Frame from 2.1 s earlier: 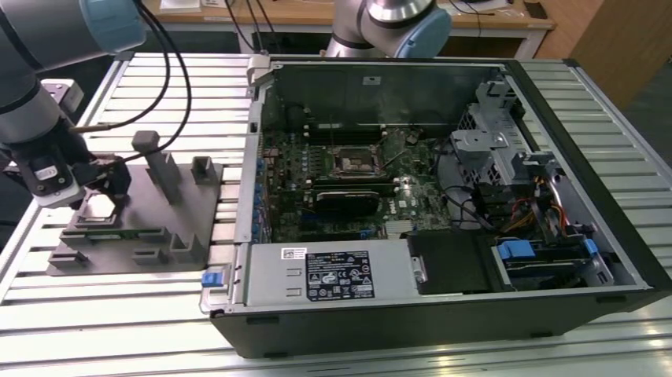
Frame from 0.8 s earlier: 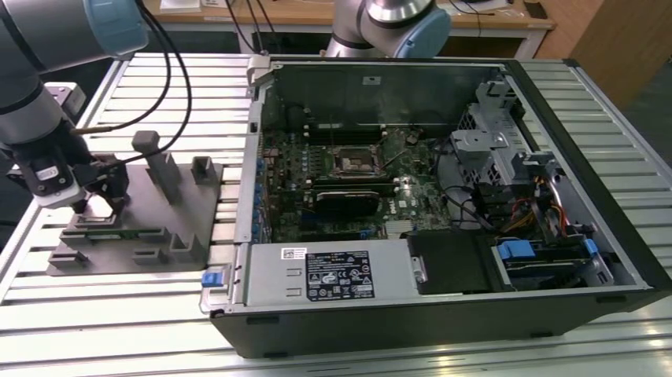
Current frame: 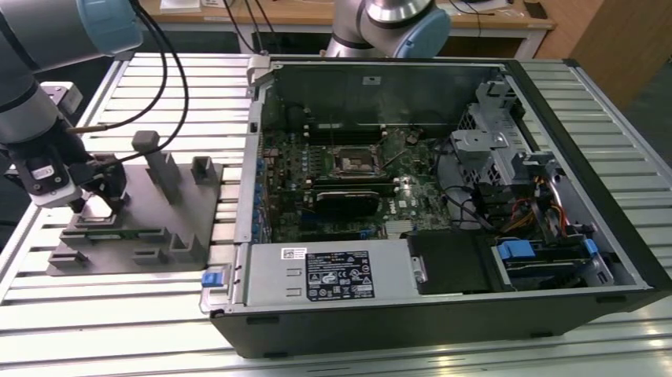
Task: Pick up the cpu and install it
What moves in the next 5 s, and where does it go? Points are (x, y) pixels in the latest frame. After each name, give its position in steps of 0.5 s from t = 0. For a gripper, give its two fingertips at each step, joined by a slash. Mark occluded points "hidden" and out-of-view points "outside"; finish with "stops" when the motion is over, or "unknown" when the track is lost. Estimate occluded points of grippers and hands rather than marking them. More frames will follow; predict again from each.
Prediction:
square silver CPU: (100, 208) (100, 208) (100, 208) (100, 208) (99, 208) (96, 205) (94, 203) (91, 201) (90, 199) (86, 196) (82, 191)
gripper: (127, 216)/(95, 217) (127, 216)/(95, 217) (125, 216)/(97, 217) (125, 216)/(97, 217) (124, 215)/(96, 216) (122, 213)/(94, 214) (120, 210)/(91, 211) (119, 209)/(91, 210) (119, 208)/(90, 209) (117, 206)/(87, 207) (113, 202)/(84, 203)

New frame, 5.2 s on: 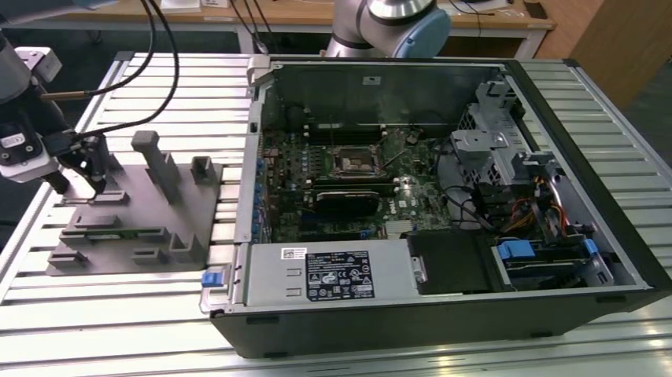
square silver CPU: (81, 190) (76, 185) (74, 180) (71, 177) (68, 174) (65, 171) (61, 167) (57, 163) (53, 159) (50, 156) (47, 152)
gripper: (112, 200)/(82, 201) (108, 196)/(78, 197) (106, 192)/(75, 193) (103, 189)/(72, 190) (102, 187)/(70, 188) (99, 184)/(68, 185) (96, 181)/(64, 182) (93, 176)/(60, 177) (90, 173)/(57, 174) (87, 170)/(54, 171) (86, 167)/(52, 168)

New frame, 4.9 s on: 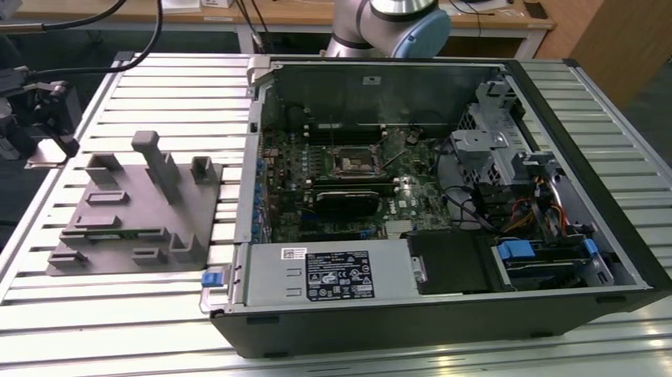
square silver CPU: (47, 153) (44, 150) (42, 147) (40, 143) (37, 140) (34, 137) (30, 134) (26, 129) (22, 124) (17, 119) (14, 115)
gripper: (86, 168)/(52, 169) (84, 165)/(50, 166) (81, 163)/(47, 163) (79, 160)/(45, 161) (77, 158)/(42, 158) (75, 155)/(40, 155) (73, 152)/(37, 153) (70, 148)/(34, 149) (67, 144)/(30, 145) (63, 140)/(26, 141) (59, 135)/(21, 136)

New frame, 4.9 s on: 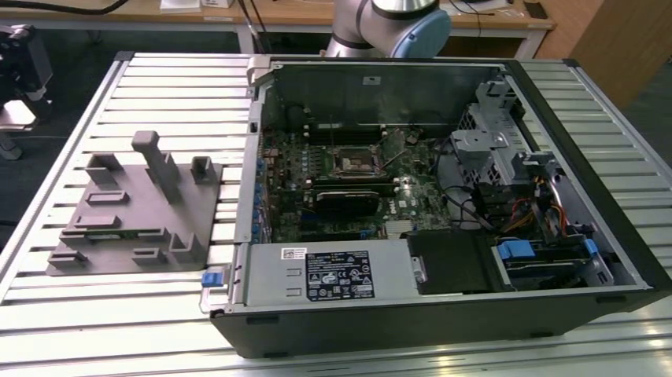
square silver CPU: (14, 115) (8, 107) (3, 98) (5, 92) (6, 87) (7, 81) (11, 74) (14, 68) (25, 67) (50, 68) (67, 69)
gripper: (60, 136)/(22, 137) (54, 129)/(16, 130) (47, 120)/(7, 121) (41, 112)/outside (46, 108)/(5, 109) (54, 106)/(13, 106) (59, 102)/(18, 103) (57, 95)/(14, 95) (70, 94)/(28, 94) (90, 93)/(48, 93) (110, 93)/(69, 94)

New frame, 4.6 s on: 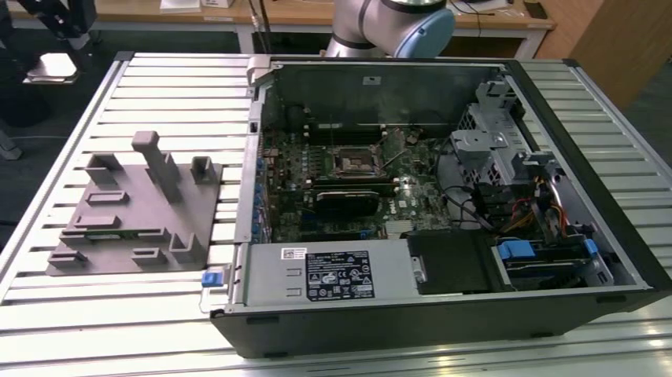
square silver CPU: (55, 68) (70, 69) (84, 69) (95, 70) (106, 71) (119, 72) (130, 73) (141, 73) (149, 74) (155, 74) (161, 75)
gripper: (94, 93)/(52, 93) (113, 93)/(72, 94) (122, 94)/(81, 94) (129, 94)/(88, 95) (141, 94)/(101, 95) (153, 95)/(113, 95) (163, 95)/(123, 96) (172, 95)/(133, 96) (180, 96)/(140, 96) (186, 96)/(146, 97) (191, 96)/(152, 97)

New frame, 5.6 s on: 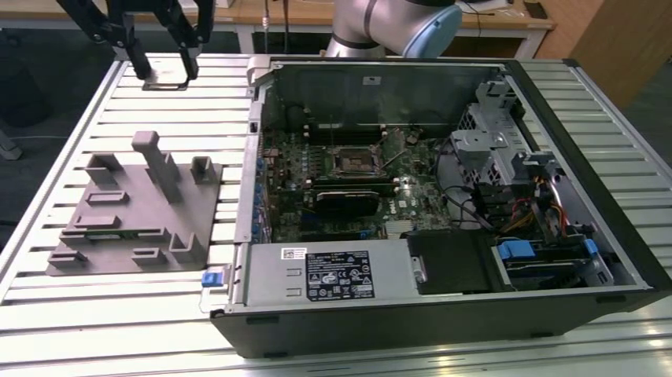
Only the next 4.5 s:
square silver CPU: (167, 75) (172, 76) (181, 77) (193, 78) (207, 80) (221, 81) (235, 82) (250, 82) (266, 82) (275, 82)
gripper: (197, 97)/(158, 97) (202, 97)/(163, 97) (207, 97)/(168, 98) (220, 97)/(181, 98) (234, 99)/(196, 99) (245, 100)/(207, 101) (257, 101)/(220, 101) (272, 100)/(235, 101) (286, 100)/(249, 100) (300, 98)/(264, 99)

